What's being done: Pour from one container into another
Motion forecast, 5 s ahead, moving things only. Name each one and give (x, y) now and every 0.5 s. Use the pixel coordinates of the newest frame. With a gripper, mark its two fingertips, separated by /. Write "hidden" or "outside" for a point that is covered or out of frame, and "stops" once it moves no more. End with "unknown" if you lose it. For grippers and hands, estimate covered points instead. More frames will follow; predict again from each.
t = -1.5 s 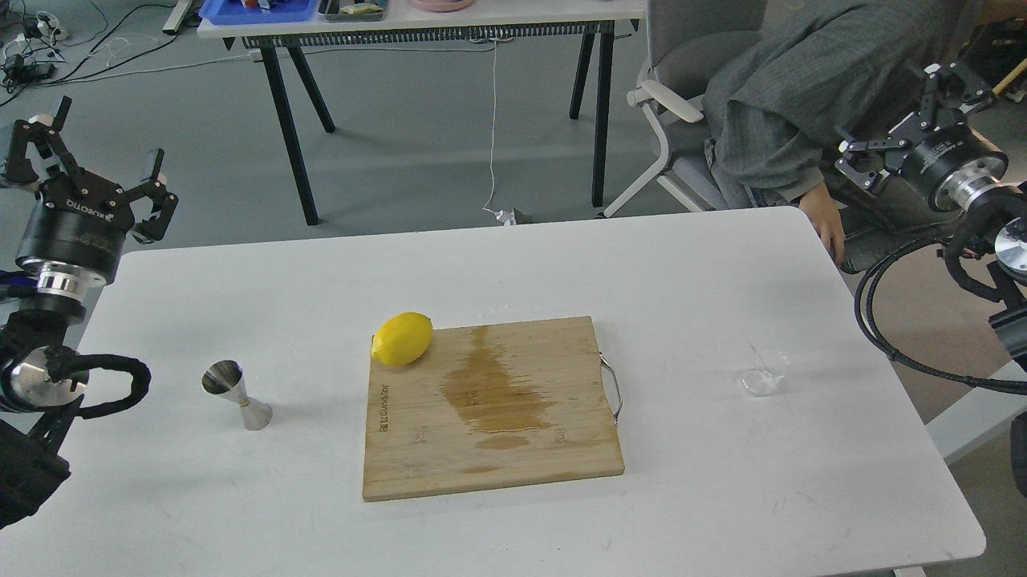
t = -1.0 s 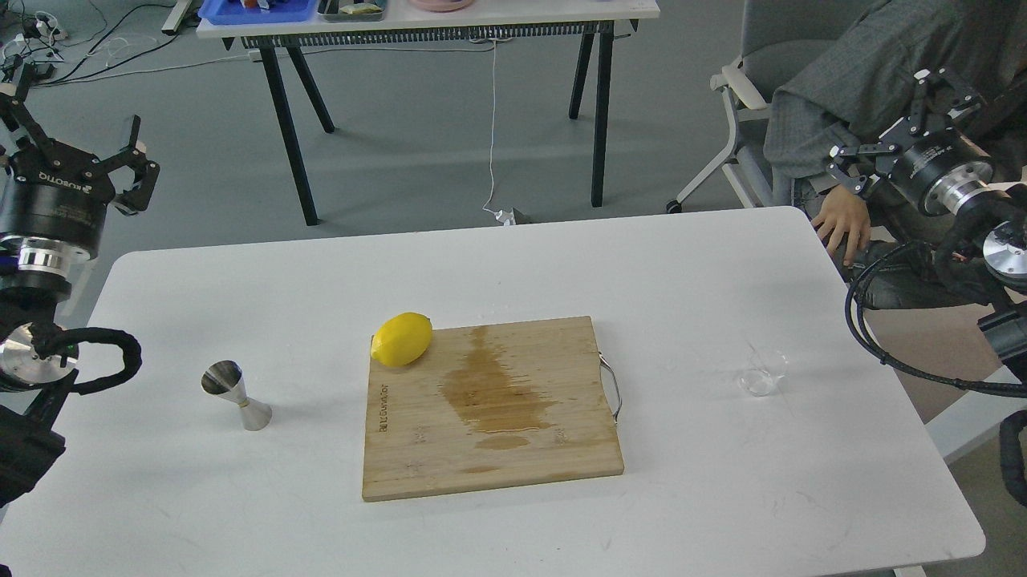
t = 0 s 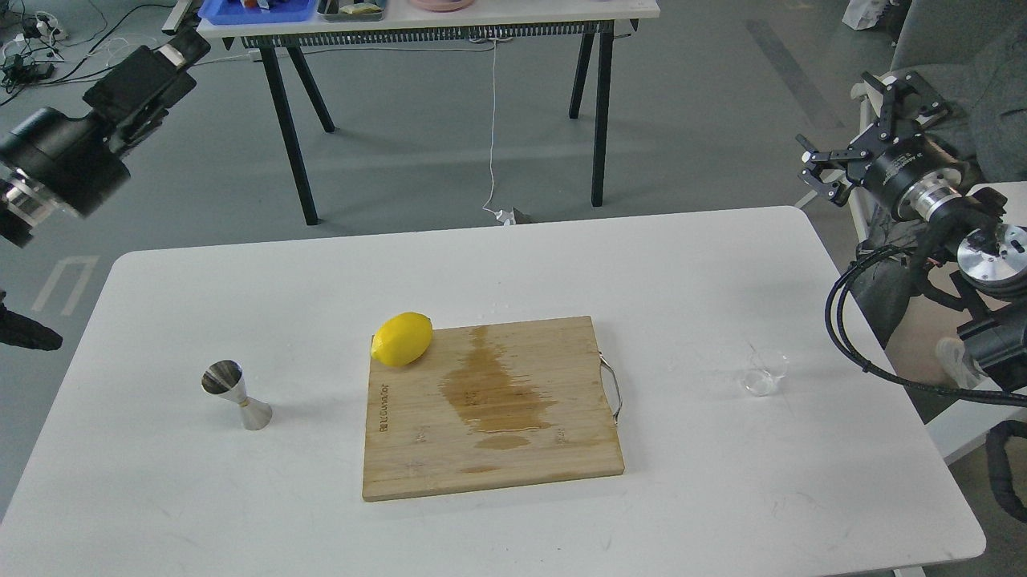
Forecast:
steel jigger: (236, 394) (236, 394) (236, 394) (236, 394) (236, 394) (236, 394) (236, 394) (236, 394) (243, 382) (309, 337) (416, 326)
robot's left gripper: (205, 62)/(189, 95) (128, 199)/(59, 180) (116, 421)/(51, 412) (178, 456)/(117, 453) (228, 435)/(172, 431) (250, 423)/(195, 421) (264, 409)/(212, 408) (258, 402)/(239, 401) (249, 393)/(248, 393) (269, 253)/(267, 252) (507, 271)/(505, 269)
robot's right gripper: (856, 90)/(797, 145) (874, 84)/(812, 140) (879, 85)/(817, 140) (882, 94)/(819, 147) (805, 117)/(751, 171) (806, 114)/(752, 169) (811, 116)/(757, 171) (822, 117)/(767, 172) (826, 129)/(771, 182) (835, 106)/(777, 161) (848, 78)/(788, 135)

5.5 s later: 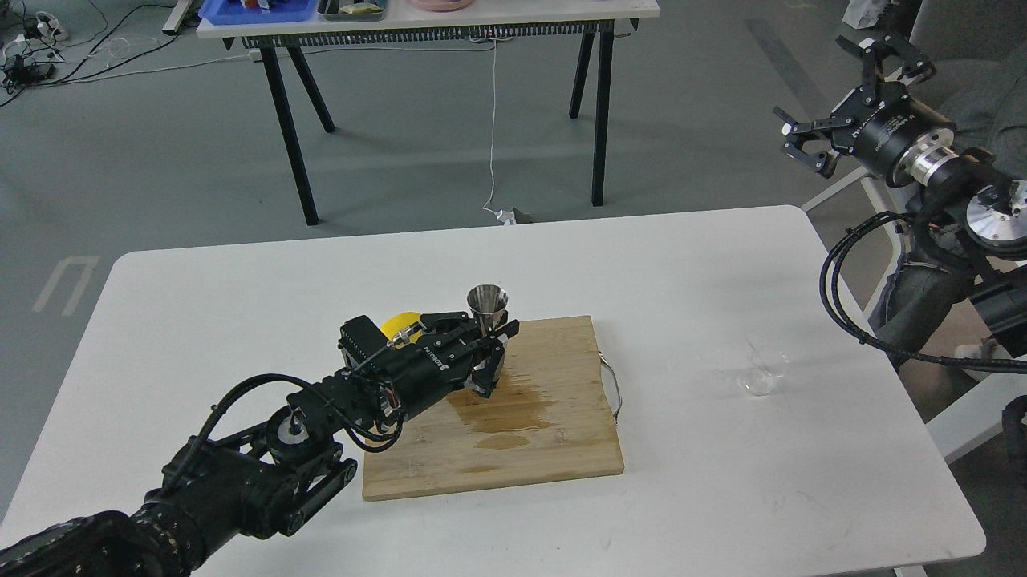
steel jigger: (488, 325) (482, 343) (475, 362) (477, 372) stops
robot's left gripper: (505, 330)/(503, 328) (498, 364)/(490, 357) (498, 369)/(483, 356) (502, 381)/(469, 354) (500, 400)/(460, 366) (497, 404)/(456, 372) (493, 414)/(451, 385) (419, 421)/(376, 396) (290, 342)/(245, 336) (96, 158)/(121, 216) (52, 155)/(104, 214)
robot's right gripper: (831, 57)/(774, 119) (831, 65)/(775, 126) (832, 65)/(776, 126) (833, 70)/(776, 130) (830, 86)/(776, 145) (849, 135)/(796, 190) (862, 173)/(809, 224) (871, 176)/(817, 227) (875, 175)/(820, 225) (828, 190)/(776, 237) (849, 201)/(782, 223)

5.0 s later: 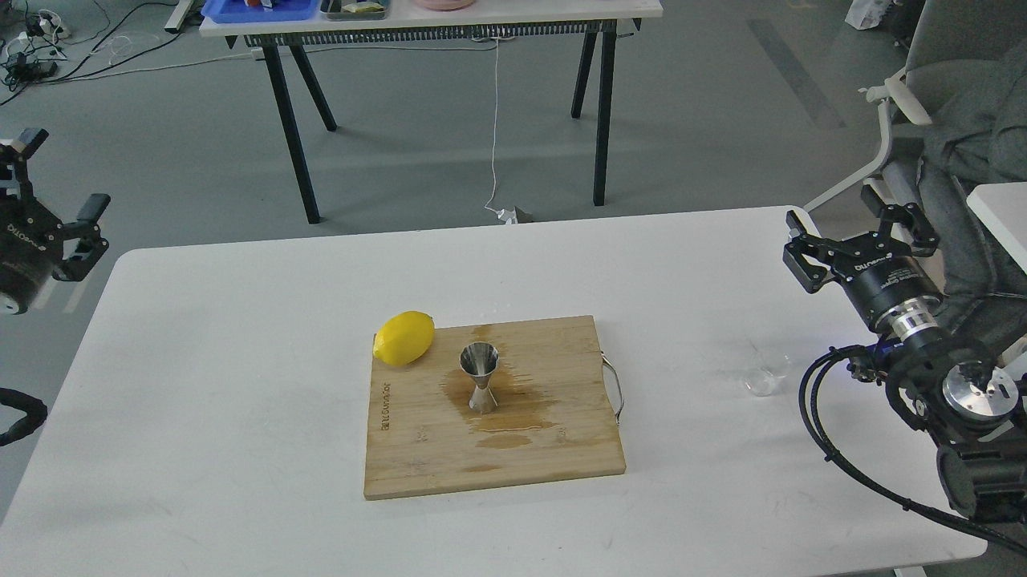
small clear glass cup: (764, 370) (764, 370) (764, 370) (764, 370) (764, 370) (764, 370) (764, 370) (763, 370) (758, 365) (746, 328) (651, 213)
robot's left gripper: (49, 154)/(102, 213) (86, 169)/(135, 226) (102, 197)/(148, 252) (102, 205)/(147, 259) (104, 217)/(148, 271) (110, 223)/(153, 276) (103, 226)/(147, 279) (104, 235)/(147, 288) (104, 236)/(147, 289) (102, 239)/(144, 291) (115, 241)/(157, 293)
robot's right gripper: (844, 200)/(778, 223) (915, 295)/(849, 303) (843, 369)/(785, 385) (819, 384)/(766, 404) (792, 388)/(740, 409) (772, 369)/(721, 391) (769, 364)/(720, 385) (761, 367)/(730, 381) (754, 368)/(734, 378) (744, 344)/(724, 354) (652, 210)/(636, 228)

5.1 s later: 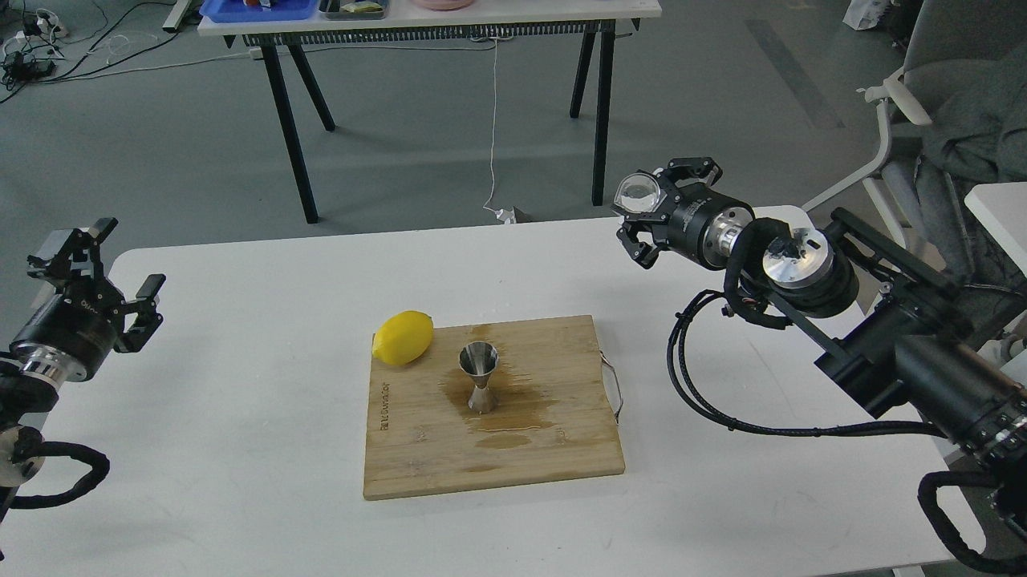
small clear glass cup: (639, 199) (545, 204) (506, 247) (482, 284) (473, 308) (469, 313) (465, 309) (460, 308) (451, 310) (446, 310) (444, 299)
robot's right gripper: (638, 198)/(623, 218) (538, 188)/(534, 214) (490, 253)/(496, 278) (465, 290)/(479, 310) (458, 297)/(476, 312) (455, 306)/(473, 319) (452, 309)/(472, 318) (451, 311)/(471, 319) (438, 311)/(458, 316) (439, 314)/(459, 318) (438, 300)/(457, 307)

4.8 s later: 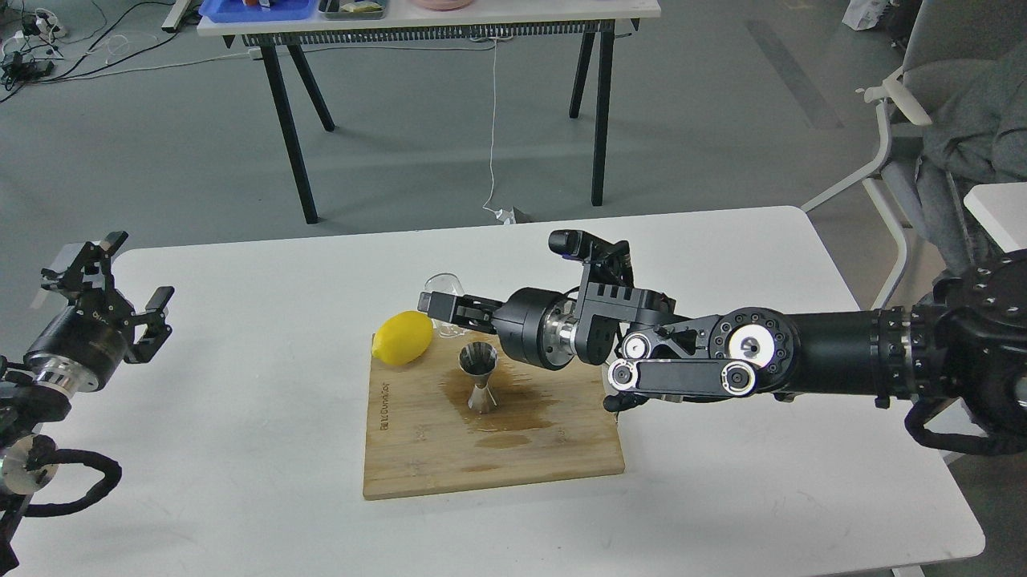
small clear glass cup: (446, 305) (440, 289) (556, 93) (735, 223) (771, 322) (772, 353) (773, 368) (773, 375) stops
robot's left gripper: (129, 254)/(170, 305) (130, 254)/(170, 305) (135, 254)/(175, 305) (138, 256)/(178, 306) (150, 257)/(189, 307) (146, 260)/(185, 310) stops
robot's right gripper: (437, 311)/(457, 316) (431, 294)/(450, 303) (531, 88)/(518, 114) (744, 185)/(722, 190) (762, 316)/(741, 318) (767, 353)/(745, 355) (769, 366)/(748, 369) (772, 375)/(745, 378) (773, 374)/(742, 377) (781, 374)/(739, 379) (785, 376)/(735, 381)

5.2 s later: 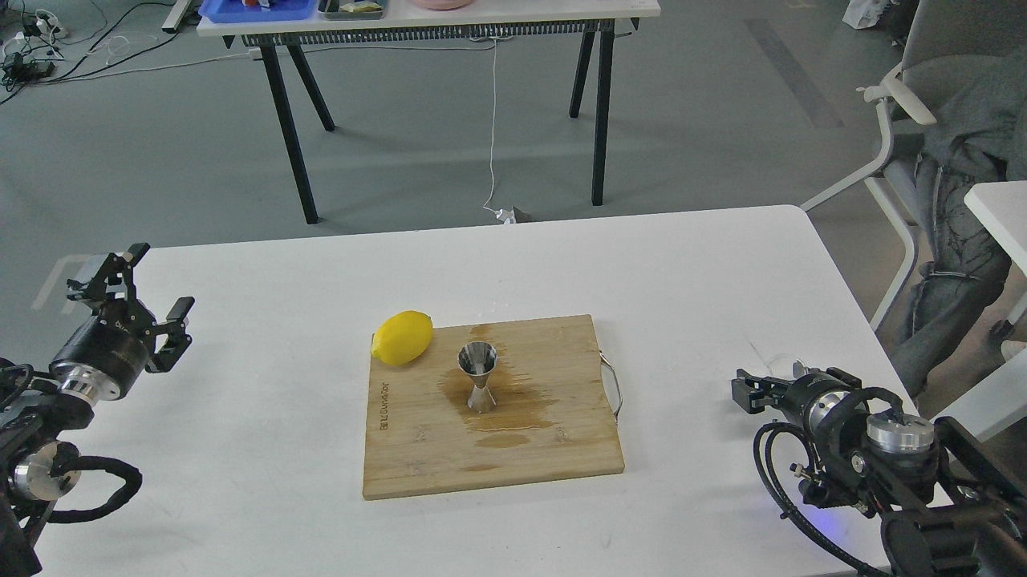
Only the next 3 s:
robot's left gripper: (152, 265)/(191, 315) (152, 265)/(191, 315) (152, 266)/(191, 315) (152, 266)/(191, 316) (153, 266)/(192, 316) (157, 255)/(197, 305) (167, 218)/(209, 270)
robot's right gripper: (787, 376)/(734, 382) (789, 376)/(733, 382) (791, 372)/(734, 378) (796, 360)/(737, 365) (800, 239)/(737, 254) (762, 136)/(702, 192) (823, 201)/(766, 247)

